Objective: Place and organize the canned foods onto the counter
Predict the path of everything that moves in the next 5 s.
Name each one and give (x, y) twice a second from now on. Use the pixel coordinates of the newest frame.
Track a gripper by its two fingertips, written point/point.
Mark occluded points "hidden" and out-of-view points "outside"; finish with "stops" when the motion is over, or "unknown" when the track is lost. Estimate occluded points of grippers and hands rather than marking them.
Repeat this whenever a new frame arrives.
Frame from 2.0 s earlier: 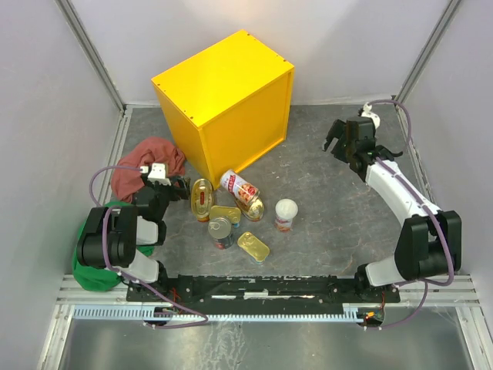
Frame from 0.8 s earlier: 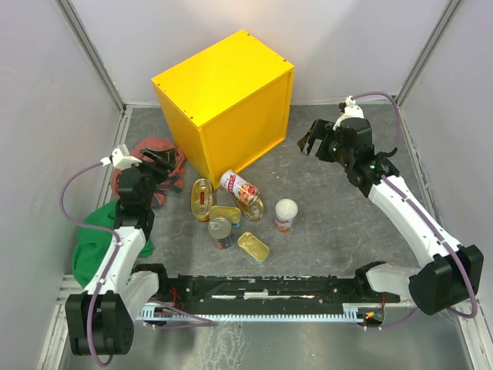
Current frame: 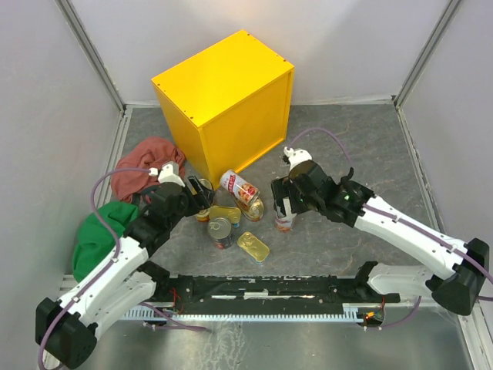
tall white-lidded can: (285, 215) (285, 215) (285, 215) (285, 215) (284, 207) (275, 178) (261, 143) (251, 113) (253, 91) (254, 70) (251, 54)
robot's left gripper: (196, 198)/(213, 192) (202, 199)/(219, 191) (204, 199)/(220, 191) (203, 200)/(219, 193) (204, 200)/(220, 192) (205, 199)/(220, 192) (208, 198)/(224, 192) (207, 196)/(223, 191) (208, 195)/(224, 191) (212, 192)/(228, 189) (211, 192)/(227, 189)
robot's right gripper: (276, 206)/(301, 197) (285, 218)/(309, 210) (278, 219)/(302, 210) (277, 214)/(292, 208) (278, 210)/(295, 201) (266, 178)/(285, 168) (250, 140)/(272, 130) (240, 107)/(263, 96) (245, 74)/(269, 65) (244, 55)/(267, 49) (238, 42)/(259, 37)

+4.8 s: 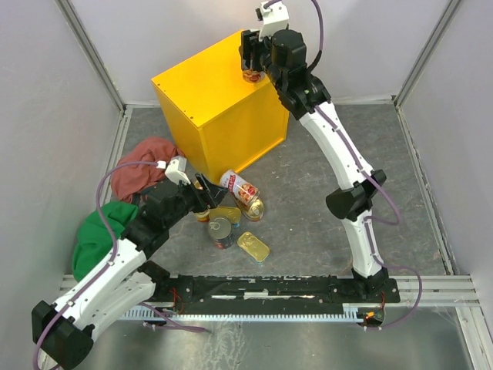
tall white-lidded can: (253, 60) (248, 44) (245, 37) (245, 35) (245, 35) (245, 35) (245, 33) stops
robot's left gripper: (212, 192)/(228, 189) (212, 191)/(228, 188) (210, 197)/(226, 194) (208, 196)/(223, 193) (206, 196)/(221, 193) (204, 196)/(218, 193) (205, 197)/(220, 192) (206, 194)/(221, 189) (202, 189)/(217, 184) (197, 199)/(209, 190) (194, 206)/(207, 195)
robot's right gripper: (242, 48)/(264, 43) (235, 34)/(256, 29) (235, 28)/(255, 23) (230, 48)/(254, 41) (232, 59)/(258, 52) (243, 56)/(258, 51) (243, 42)/(256, 39) (242, 46)/(254, 43) (242, 70)/(266, 63) (258, 144)/(281, 132) (247, 189)/(267, 175)

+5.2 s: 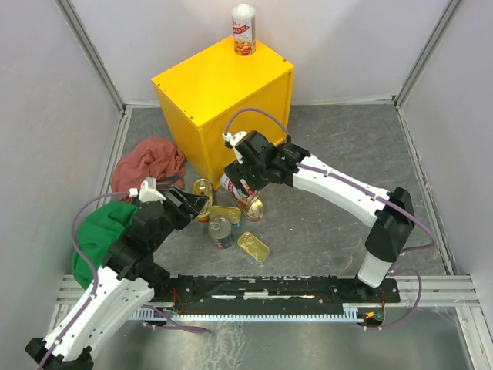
tall white-lidded can: (240, 187) (240, 187) (240, 187) (240, 187) (247, 187) (247, 158) (249, 107) (255, 72) (261, 50) (264, 49) (266, 51)
robot's left gripper: (194, 208)/(206, 196) (194, 208)/(206, 196) (195, 208)/(207, 197) (195, 208)/(208, 197) (195, 206)/(208, 195) (196, 205)/(208, 194) (200, 203)/(213, 193) (207, 196)/(221, 189) stops
robot's right gripper: (240, 193)/(260, 178) (234, 196)/(252, 181) (233, 197)/(250, 182) (237, 194)/(249, 183) (245, 199)/(258, 188) (243, 171)/(258, 159) (245, 113)/(264, 101) (253, 59)/(273, 51) (250, 56)/(269, 49) (253, 56)/(271, 49) (256, 57)/(275, 51)

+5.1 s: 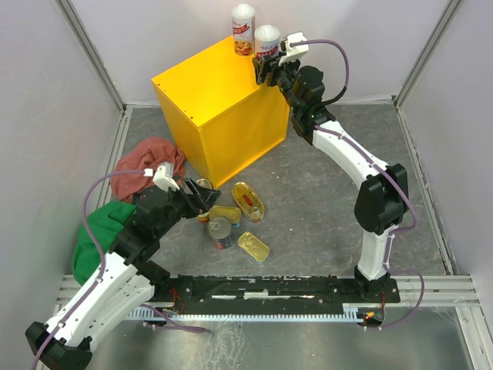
robot's left gripper: (203, 196)/(219, 191) (203, 197)/(218, 192) (204, 197)/(219, 192) (203, 196)/(218, 192) (201, 195)/(215, 190) (194, 202)/(209, 194) (186, 212)/(204, 202) (188, 212)/(207, 201) (191, 211)/(211, 202) (193, 209)/(213, 201) (193, 207)/(212, 200)
robot's right gripper: (256, 59)/(276, 52) (258, 57)/(278, 51) (257, 51)/(277, 46) (252, 56)/(275, 49) (257, 54)/(283, 46) (261, 86)/(288, 75) (266, 182)/(288, 170) (271, 191)/(294, 180) (273, 194)/(295, 183) stops

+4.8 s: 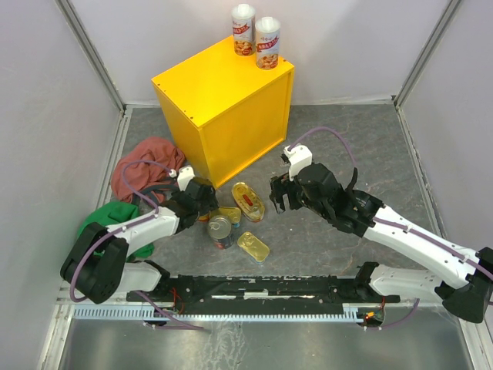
oval gold tin with orange label: (202, 200) (201, 201) (196, 202) (184, 183) (174, 166) (172, 141) (171, 112) (185, 92) (197, 76) (191, 75) (193, 79)
robot's left gripper: (193, 207)/(212, 200) (191, 208)/(210, 202) (185, 209)/(204, 203) (175, 198)/(194, 190) (164, 182)/(184, 171) (160, 161)/(180, 149) (162, 129)/(185, 117) (173, 111)/(197, 102) (185, 81)/(210, 75) (176, 83)/(199, 76) (181, 83)/(204, 77)
robot's right gripper: (271, 196)/(293, 184) (271, 196)/(293, 184) (271, 199)/(292, 187) (272, 199)/(293, 188) (271, 200)/(292, 188) (268, 200)/(289, 189) (266, 201)/(287, 189) (266, 202)/(286, 190) (266, 206)/(286, 192) (263, 209)/(282, 194) (259, 211)/(277, 195)

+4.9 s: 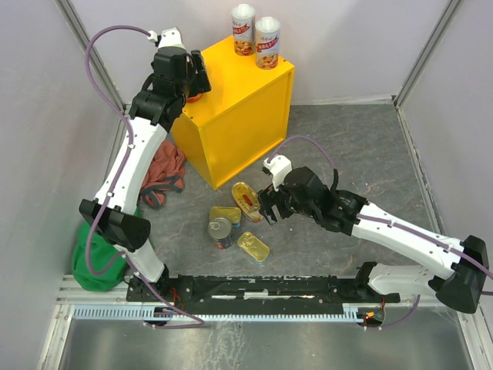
round dark can with silver pull-tab lid: (221, 233) (221, 233) (221, 233) (221, 233) (221, 233) (221, 233) (218, 232) (220, 227) (224, 190) (236, 148) (242, 118)
robot's left gripper: (181, 83)/(204, 77) (180, 82)/(205, 76) (170, 77)/(199, 67) (164, 99)/(192, 87) (161, 122)/(187, 108) (164, 131)/(190, 119) (161, 142)/(186, 130) (157, 148)/(182, 136) stops
robot's right gripper: (260, 211)/(278, 195) (250, 219)/(267, 201) (240, 234)/(255, 213) (232, 248)/(245, 225) (218, 246)/(232, 224) (213, 241)/(226, 220) (209, 237)/(221, 219) (217, 237)/(228, 218) (211, 192)/(228, 172) (231, 145)/(252, 127) (230, 110)/(254, 94)

